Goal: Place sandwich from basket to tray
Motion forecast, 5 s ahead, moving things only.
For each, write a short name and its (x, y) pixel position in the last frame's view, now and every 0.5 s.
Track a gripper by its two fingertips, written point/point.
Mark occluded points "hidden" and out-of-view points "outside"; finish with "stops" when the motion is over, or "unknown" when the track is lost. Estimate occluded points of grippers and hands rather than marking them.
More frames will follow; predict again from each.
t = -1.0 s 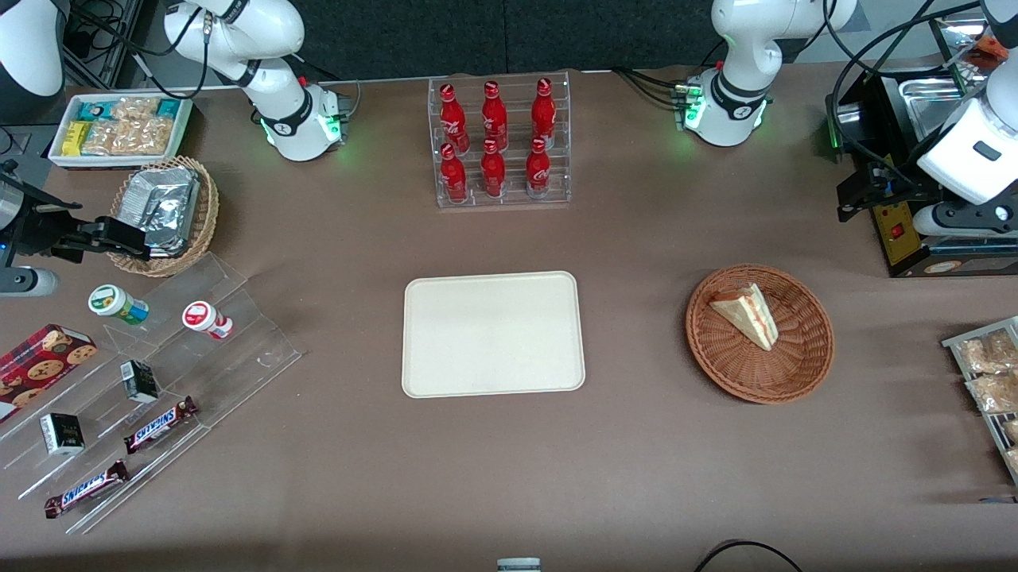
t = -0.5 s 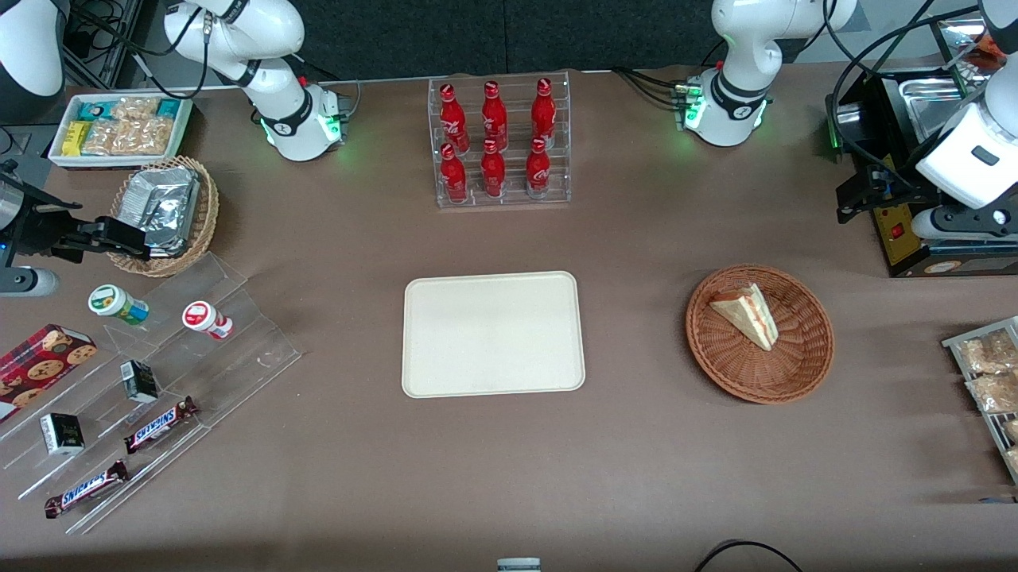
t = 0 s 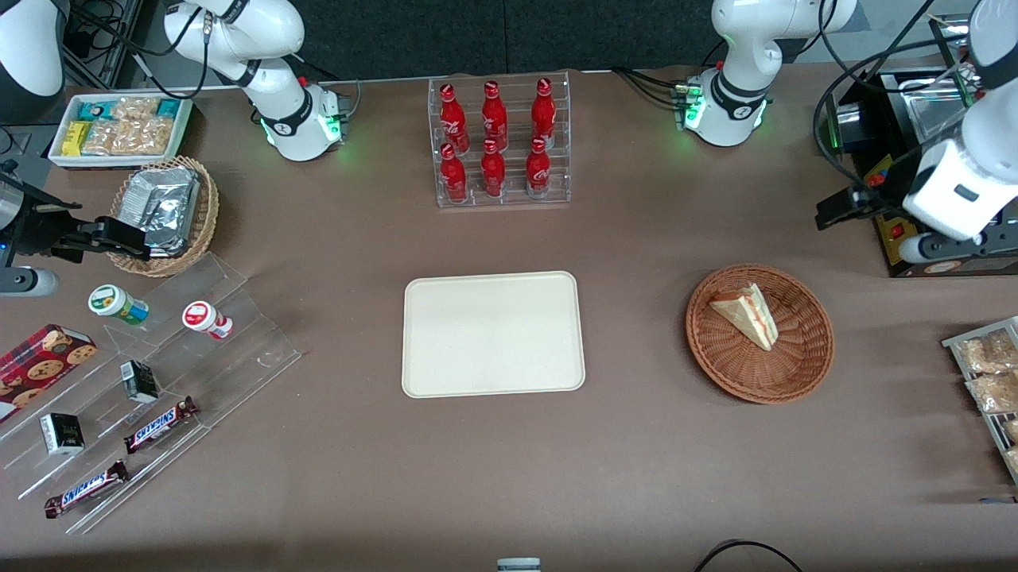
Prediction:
triangular sandwich: (748, 315) (748, 315) (748, 315) (748, 315) (748, 315) (748, 315) (749, 317) (747, 322) (738, 331) (643, 326) (559, 328)
gripper: (821, 224)/(881, 214) (799, 273)/(844, 242) (776, 306)/(807, 270) (758, 312)/(786, 279) (749, 312)/(775, 280) (742, 323)/(767, 291) (733, 324)/(758, 294) (739, 317)/(748, 306) (733, 320)/(739, 313) (635, 309)/(643, 306) (546, 303)/(553, 302)

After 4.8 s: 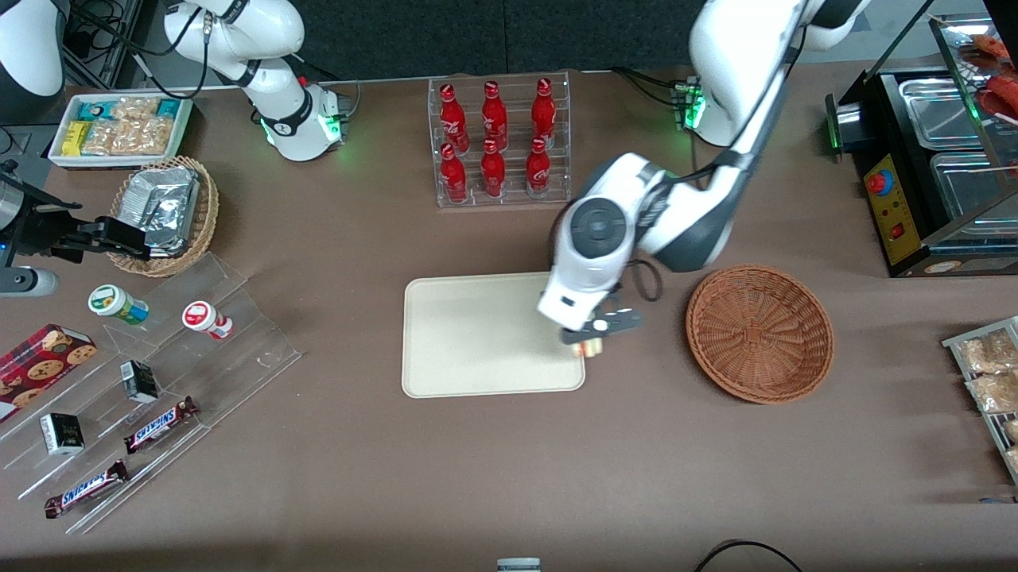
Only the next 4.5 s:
triangular sandwich: (584, 329) (518, 326) (500, 329) stops
gripper: (574, 305)/(581, 303) (509, 303)/(516, 302) (500, 311)/(507, 310) (499, 315)/(506, 314) (484, 320)/(514, 318) (530, 330)/(577, 325) (627, 315)/(676, 315) (706, 297)/(755, 301) (769, 268)/(823, 273) (795, 231)/(856, 235)

